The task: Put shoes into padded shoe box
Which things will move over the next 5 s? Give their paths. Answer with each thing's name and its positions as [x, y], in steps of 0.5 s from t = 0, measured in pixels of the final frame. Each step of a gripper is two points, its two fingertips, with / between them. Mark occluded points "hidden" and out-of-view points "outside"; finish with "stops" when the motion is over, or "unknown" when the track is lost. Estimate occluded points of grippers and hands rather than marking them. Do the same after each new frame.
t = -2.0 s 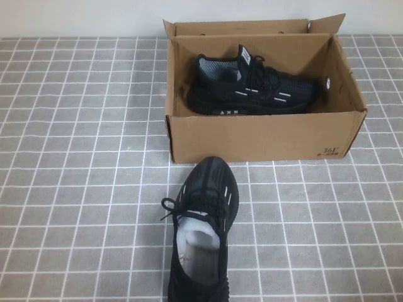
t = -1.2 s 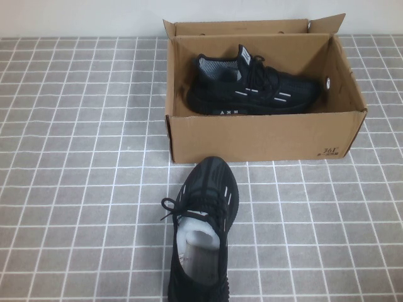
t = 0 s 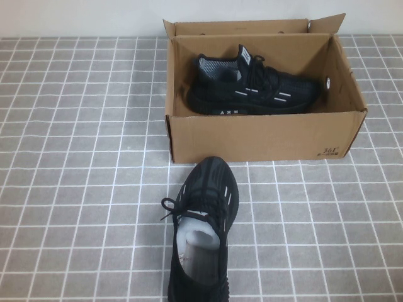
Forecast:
black sneaker: [203, 230] [203, 230] [203, 230] [203, 230] [203, 230] [203, 230] [203, 230] [203, 230] [203, 230] [203, 230] [222, 232]
robot's left gripper: outside outside outside [25, 174]/[25, 174] [154, 188]/[154, 188] [197, 206]/[198, 210] [194, 202]/[201, 233] [199, 204]/[207, 233] [202, 205]/[208, 226] [205, 214]/[205, 215] [219, 191]/[219, 192]

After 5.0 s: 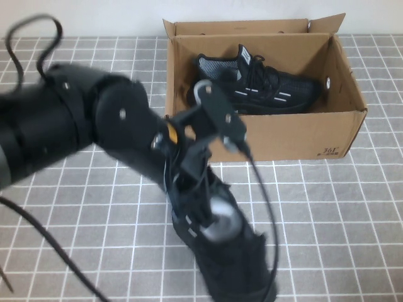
black sneaker: [222, 232] [258, 152] [274, 62] [275, 46] [263, 58] [261, 81] [272, 90] [264, 98] [257, 105] [252, 111] [252, 111]
robot's left gripper: [219, 191]/[219, 192] [255, 108]/[255, 108] outside outside [270, 16]/[270, 16] [274, 39]/[274, 39] [283, 50]/[283, 50] [272, 77]/[273, 77] [271, 73]/[272, 73] [262, 65]/[271, 67] [198, 17]/[199, 18]

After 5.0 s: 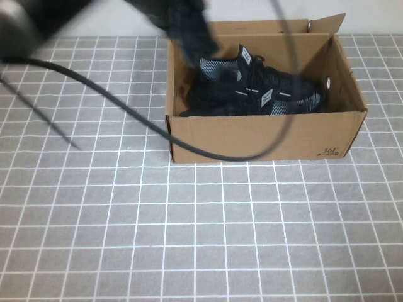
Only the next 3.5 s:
robot's left gripper: [198, 17]/[199, 18] [110, 20]/[111, 21] [27, 195]/[28, 195] outside outside outside outside outside

